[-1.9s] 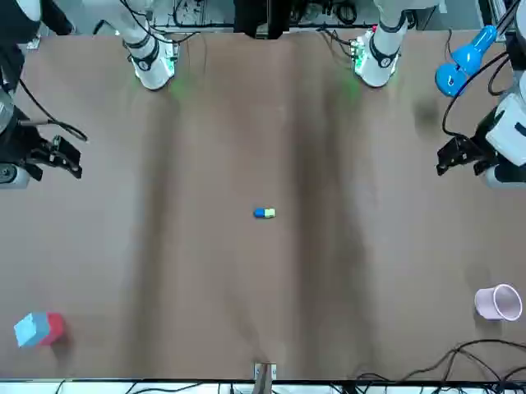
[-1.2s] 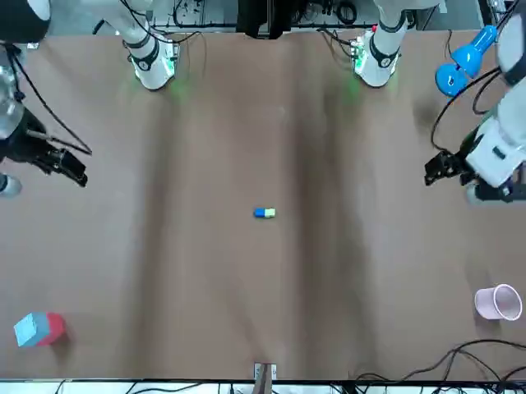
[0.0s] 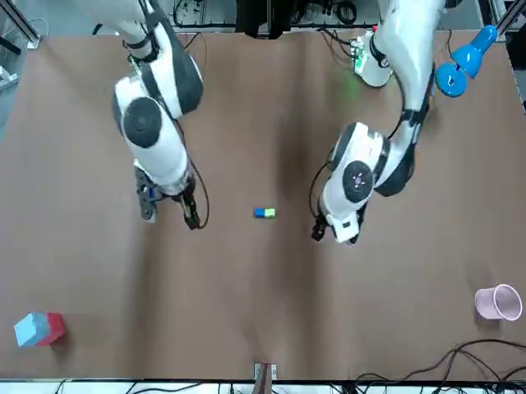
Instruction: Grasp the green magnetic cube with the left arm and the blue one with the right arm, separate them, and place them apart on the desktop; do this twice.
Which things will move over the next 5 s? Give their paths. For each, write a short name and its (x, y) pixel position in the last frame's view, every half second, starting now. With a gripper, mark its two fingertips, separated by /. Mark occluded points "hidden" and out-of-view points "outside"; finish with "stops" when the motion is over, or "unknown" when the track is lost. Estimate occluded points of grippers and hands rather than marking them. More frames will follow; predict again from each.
green magnetic cube: (272, 213) (272, 213) (272, 213) (272, 213) (272, 213) (272, 213) (272, 213) (272, 213) (273, 214) (274, 215) (286, 238)
left gripper: (192, 229)/(199, 225) (210, 227)/(217, 223) (238, 232)/(246, 231) (245, 230)/(253, 229) (252, 225)/(261, 224) (255, 222)/(262, 217) (258, 221)/(262, 213) stops
right gripper: (312, 236)/(318, 240) (285, 230)/(293, 234) (275, 220)/(282, 227) (274, 214)/(278, 224) (273, 211)/(276, 221) (272, 209)/(274, 219) (272, 209)/(274, 218) (273, 209)/(274, 218) (274, 210)/(275, 219) (275, 211)/(276, 220) (281, 228)/(284, 236)

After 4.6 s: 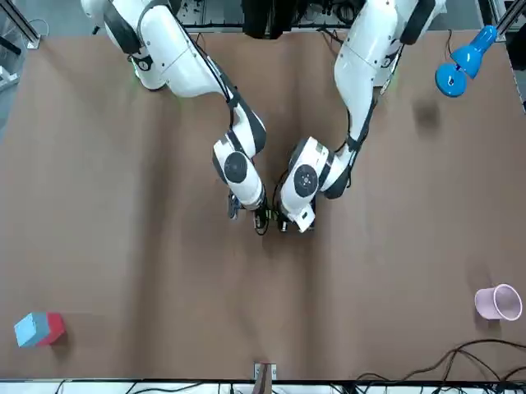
green magnetic cube: (275, 215) (289, 244) (304, 273) (319, 301) stops
right gripper: (275, 211)/(276, 220) (282, 232)/(285, 240) (290, 254)/(295, 260) (297, 275)/(304, 280) (283, 246)/(289, 253) (272, 222)/(277, 231) (270, 218)/(274, 227) (269, 213)/(272, 223) stops

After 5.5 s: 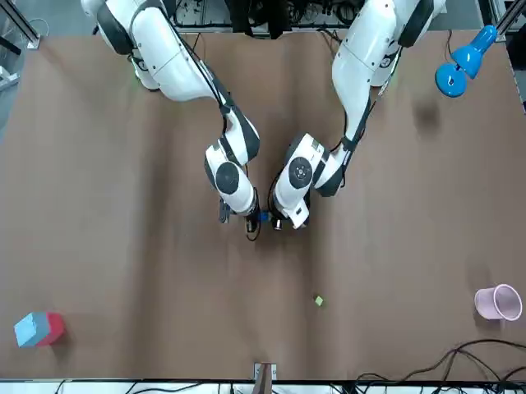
left gripper: (259, 221)/(259, 211) (259, 221)/(259, 211) (261, 220)/(262, 210) (261, 220)/(262, 210) (261, 220)/(262, 210) (261, 220)/(262, 210) (261, 220)/(262, 210) (261, 220)/(262, 210) (257, 223)/(258, 213) (238, 237)/(243, 229) (227, 244)/(234, 236)
right gripper: (271, 213)/(273, 222) (271, 213)/(273, 222) (269, 211)/(270, 220) (269, 211)/(270, 220) (272, 211)/(273, 220) (275, 211)/(277, 220) (284, 170)/(286, 179) (292, 130)/(295, 138) (300, 97)/(303, 105) (303, 94)/(306, 102) (297, 119)/(300, 127)

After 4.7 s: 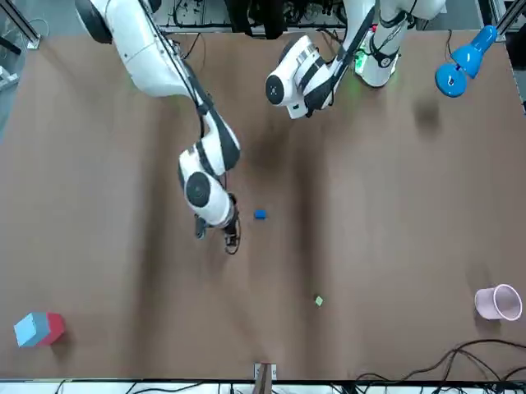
left gripper: (231, 243)/(238, 235) (225, 245)/(232, 237) (218, 248)/(225, 240) (212, 250)/(219, 243) (215, 248)/(222, 241) (217, 246)/(225, 238) (221, 242)/(228, 235) (234, 232)/(240, 225) (247, 225)/(250, 216) stops
right gripper: (304, 93)/(307, 101) (291, 136)/(296, 144) (279, 179)/(284, 187) (266, 222)/(272, 231) (265, 218)/(270, 227) (263, 214)/(267, 224) (262, 211)/(265, 221) (262, 213)/(264, 223) stops

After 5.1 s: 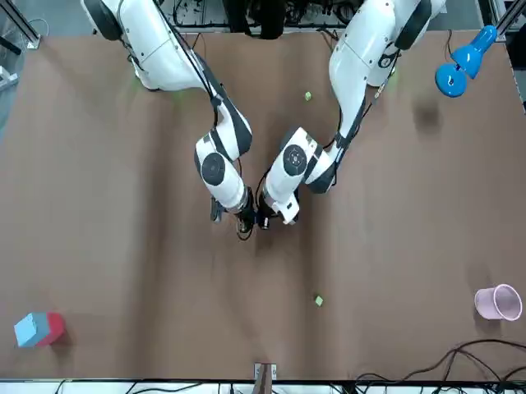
left gripper: (250, 224)/(251, 216) (241, 228)/(245, 221) (240, 203)/(245, 198) (238, 154)/(242, 149) (232, 123)/(238, 118) (228, 111)/(233, 105) (226, 110)/(231, 103) (227, 134)/(232, 126) (229, 163)/(233, 154) (231, 199)/(235, 190) (233, 218)/(242, 211)
right gripper: (258, 213)/(261, 222) (259, 220)/(262, 228) (250, 225)/(254, 232) (235, 211)/(240, 218) (236, 218)/(243, 224) (255, 229)/(262, 233) (321, 229)/(329, 232) (373, 199)/(381, 204) (420, 162)/(425, 170) (429, 133)/(432, 142) (405, 146)/(409, 157)

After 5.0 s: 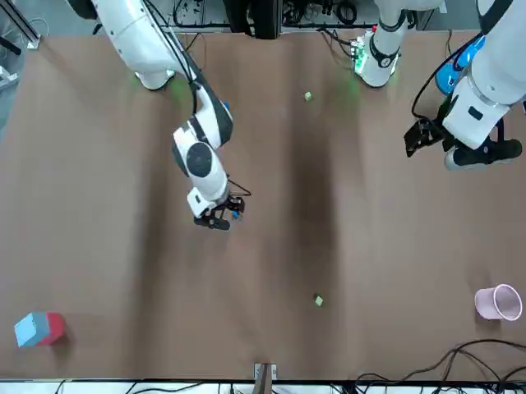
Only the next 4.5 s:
blue magnetic cube: (236, 214) (236, 214) (236, 214) (236, 214) hidden hidden hidden hidden (219, 305) (219, 305)
left gripper: (233, 218)/(242, 211) (234, 218)/(242, 212) (234, 218)/(242, 213) (235, 223)/(241, 217) (237, 244)/(244, 238) (239, 265)/(246, 259) (235, 284)/(241, 278) (220, 300)/(227, 293) (215, 300)/(224, 294) (185, 277)/(192, 269)
right gripper: (405, 146)/(409, 157) (414, 149)/(418, 160) (421, 152)/(425, 162) (420, 152)/(423, 162) (422, 151)/(425, 161) (424, 151)/(428, 160) (425, 151)/(428, 161) (424, 155)/(426, 164) (424, 158)/(426, 167) (426, 161)/(428, 170)

